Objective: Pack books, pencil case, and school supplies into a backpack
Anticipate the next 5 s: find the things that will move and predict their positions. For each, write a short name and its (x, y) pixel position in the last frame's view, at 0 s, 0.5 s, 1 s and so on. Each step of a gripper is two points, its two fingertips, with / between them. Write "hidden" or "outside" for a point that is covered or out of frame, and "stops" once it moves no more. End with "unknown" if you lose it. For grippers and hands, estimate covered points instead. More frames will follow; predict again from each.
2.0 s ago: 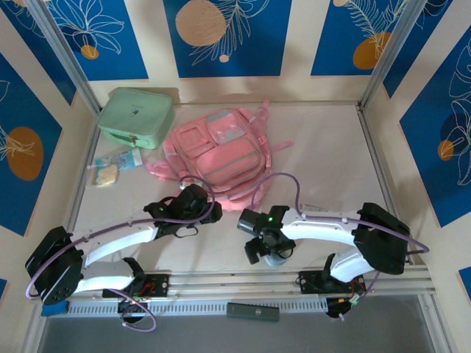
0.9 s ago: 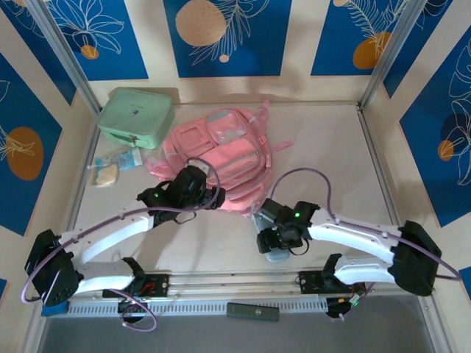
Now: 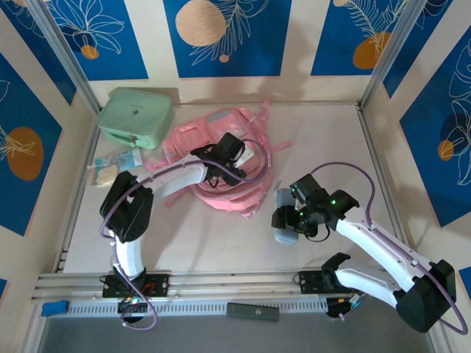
pink backpack: (219, 158) (219, 160) (219, 162) (220, 164) (222, 166) (224, 168) (225, 169) (226, 168) (227, 168) (229, 164) (229, 163)
light blue pencil case: (286, 216) (281, 204) (277, 191) (274, 184) hidden hidden hidden hidden hidden hidden hidden
left gripper: (239, 183)/(228, 178) (236, 171)/(228, 167) (233, 159)/(228, 156) (231, 152)/(228, 150) (231, 153)/(228, 150) (230, 153)/(228, 151) (225, 160)/(218, 157) (215, 171)/(203, 168) (205, 182)/(187, 179) (207, 185)/(192, 183) (202, 189)/(196, 187)
right gripper: (274, 220)/(296, 220) (270, 207)/(291, 208) (265, 194)/(286, 196) (258, 186)/(278, 188) (249, 183)/(265, 187) (239, 180)/(252, 186) (234, 185)/(246, 191) (231, 197)/(246, 201) (228, 208)/(246, 210) (239, 193)/(250, 197) (215, 196)/(224, 199)

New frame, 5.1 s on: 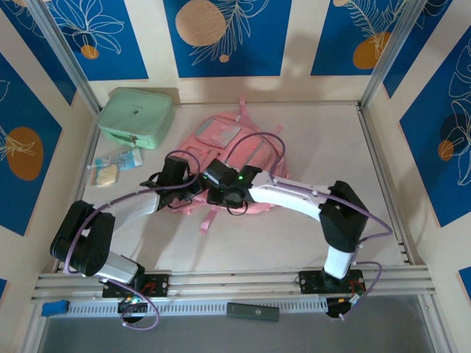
left gripper: (200, 190)/(197, 188) (199, 191)/(196, 189) (198, 192)/(195, 190) (199, 186)/(196, 184) (201, 182)/(196, 180) (209, 187)/(194, 185) (224, 198)/(211, 195) (227, 201)/(222, 199) (204, 185)/(201, 183) (206, 186)/(203, 184) (215, 193)/(212, 191)
right gripper: (208, 197)/(217, 201) (206, 197)/(213, 200) (205, 196)/(208, 199) (223, 202)/(226, 204) (238, 206)/(241, 208) (238, 208)/(241, 210) (238, 209)/(241, 212) (238, 210)/(241, 212) (252, 202)/(255, 204) (252, 204)/(254, 206) (247, 209)/(250, 211)

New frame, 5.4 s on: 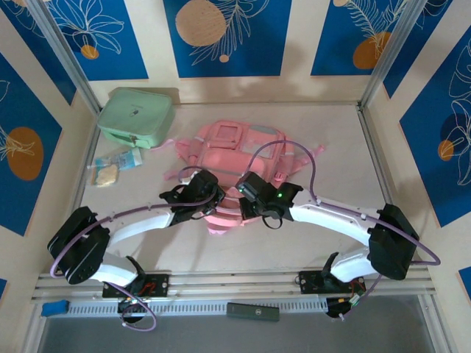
pink backpack: (234, 170) (228, 172) (219, 172) (219, 172) (219, 171) (219, 171) (219, 171) (219, 171) (224, 167) stops
left gripper: (222, 198)/(219, 196) (195, 190)/(192, 188) (182, 186)/(179, 184) (183, 183)/(172, 181) (183, 180)/(166, 178) (201, 189)/(183, 185) (209, 191)/(193, 187) (210, 191)/(197, 187) (209, 171)/(204, 168) (216, 180)/(202, 176) (234, 190)/(221, 185)
right gripper: (243, 213)/(246, 215) (233, 218)/(236, 219) (246, 201)/(249, 202) (246, 195)/(254, 198) (246, 189)/(259, 195) (236, 184)/(253, 194) (234, 181)/(248, 190) (236, 178)/(245, 184) (237, 174)/(241, 177) (236, 173)/(239, 175) (235, 172)/(238, 174)

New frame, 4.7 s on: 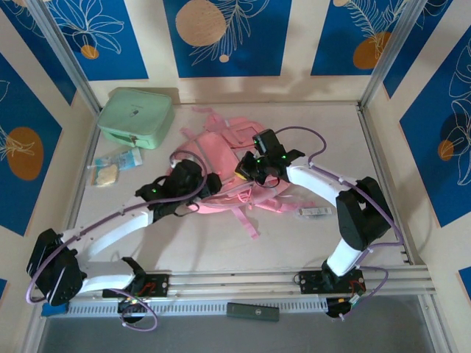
left gripper: (219, 186)/(201, 182) (241, 192)/(231, 187) (238, 192)/(230, 188) (233, 191)/(228, 189) (229, 191)/(226, 189) (229, 189)/(224, 186) (229, 189)/(224, 186) (227, 189)/(224, 187) (222, 188)/(219, 186) (217, 190)/(214, 188) (214, 190)/(211, 188)

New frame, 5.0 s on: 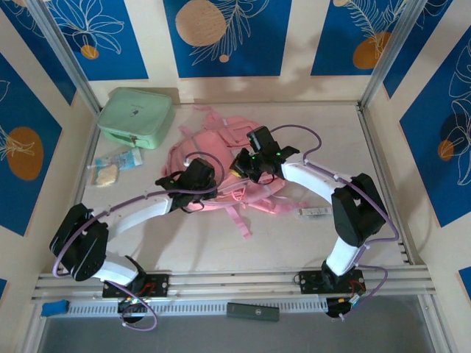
pink backpack: (222, 164) (223, 161) (229, 155) (233, 151) (233, 151) (232, 151) (231, 151) (229, 153) (226, 157) stops
left gripper: (214, 190)/(211, 188) (205, 188)/(202, 185) (203, 188)/(200, 186) (211, 186)/(201, 182) (217, 183)/(207, 178) (217, 181)/(211, 178) (214, 181)/(211, 179) (212, 182)/(209, 180) (211, 184)/(208, 182) (209, 189)/(205, 186) (205, 191)/(199, 187)
right gripper: (230, 170)/(233, 172) (231, 167)/(234, 169) (239, 158)/(242, 160) (244, 153)/(247, 155) (243, 153)/(246, 156) (243, 154)/(245, 156) (240, 155)/(243, 158) (232, 164)/(235, 166) (229, 168)/(232, 170) (236, 167)/(239, 169) (240, 164)/(248, 170)

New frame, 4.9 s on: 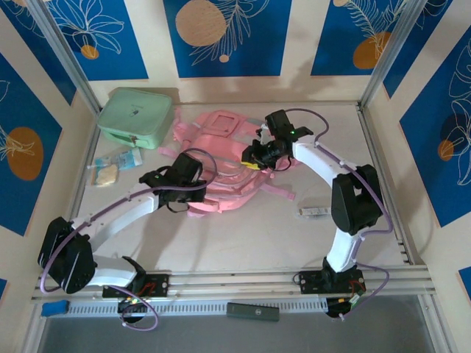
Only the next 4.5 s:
left gripper: (204, 190)/(199, 188) (212, 191)/(199, 184) (216, 189)/(209, 185) (217, 188)/(214, 186) (216, 188)/(213, 186) (212, 188)/(209, 186) (211, 186)/(208, 184) (209, 183)/(206, 181) (205, 179)/(202, 177) (211, 190)/(195, 183)
right gripper: (241, 163)/(248, 167) (234, 169)/(247, 181) (234, 168)/(246, 180) (232, 168)/(245, 180) (228, 174)/(239, 186) (231, 175)/(236, 180) (246, 165)/(250, 169) (261, 156)/(264, 158) (261, 153)/(264, 155) (275, 157)/(291, 166)

